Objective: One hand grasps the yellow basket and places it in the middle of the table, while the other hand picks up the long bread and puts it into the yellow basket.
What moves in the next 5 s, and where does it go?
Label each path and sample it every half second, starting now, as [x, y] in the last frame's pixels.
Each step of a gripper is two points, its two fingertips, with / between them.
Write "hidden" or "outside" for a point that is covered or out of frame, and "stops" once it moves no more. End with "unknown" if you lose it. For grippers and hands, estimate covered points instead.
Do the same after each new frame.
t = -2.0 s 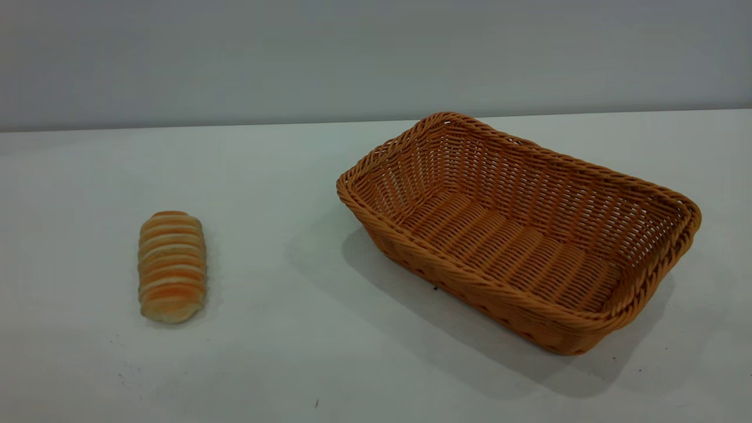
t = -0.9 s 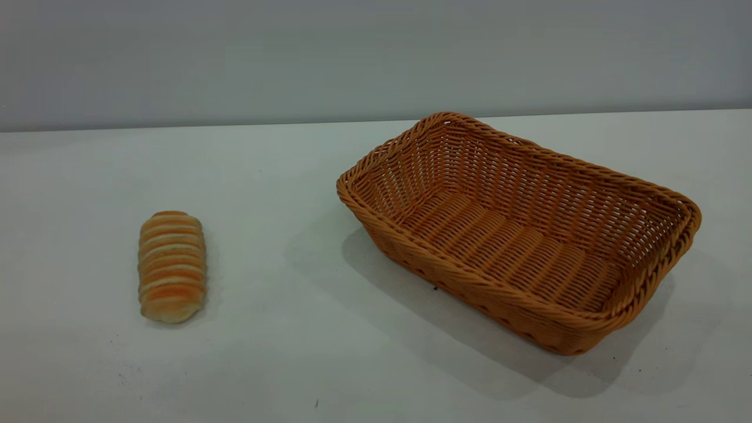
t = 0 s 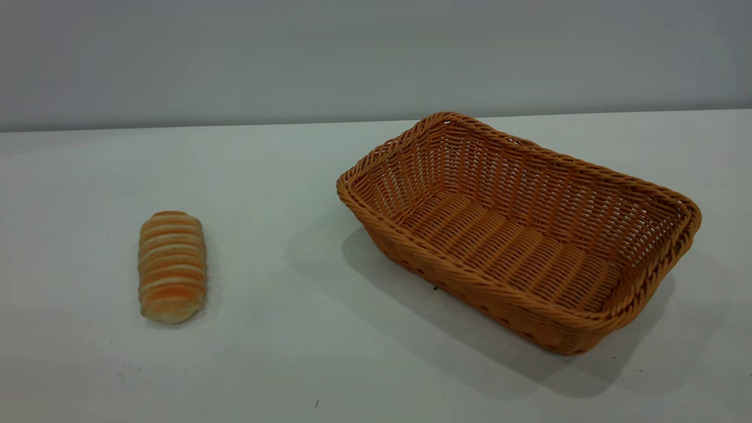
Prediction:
woven wicker basket: [518, 231] [518, 231] [518, 231] [518, 231] [518, 231] [487, 228] [416, 239] [396, 250] stops
robot's left gripper: outside outside outside outside outside outside outside outside outside outside [18, 166]/[67, 160]
robot's right gripper: outside outside outside [689, 231]/[737, 254] [640, 262]/[681, 287] [623, 251]/[630, 255] [554, 220]/[561, 223] [516, 219]/[545, 230] [587, 136]/[624, 156] outside outside

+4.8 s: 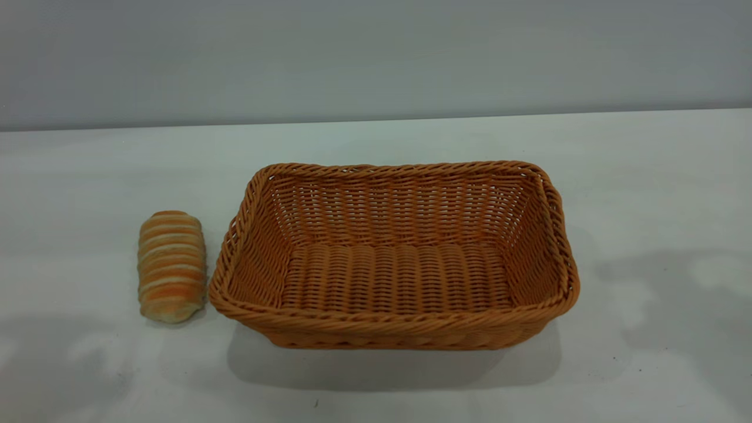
long striped bread: [172, 267] [172, 267] [171, 266] [169, 246] [173, 120] [252, 171] [332, 223] [364, 243] stops
robot's left gripper: outside [126, 178]/[162, 173] [153, 231]/[187, 228] [168, 242]/[173, 242] [172, 60]/[176, 59] [301, 124]/[315, 124] [217, 77]/[262, 83] outside outside outside outside

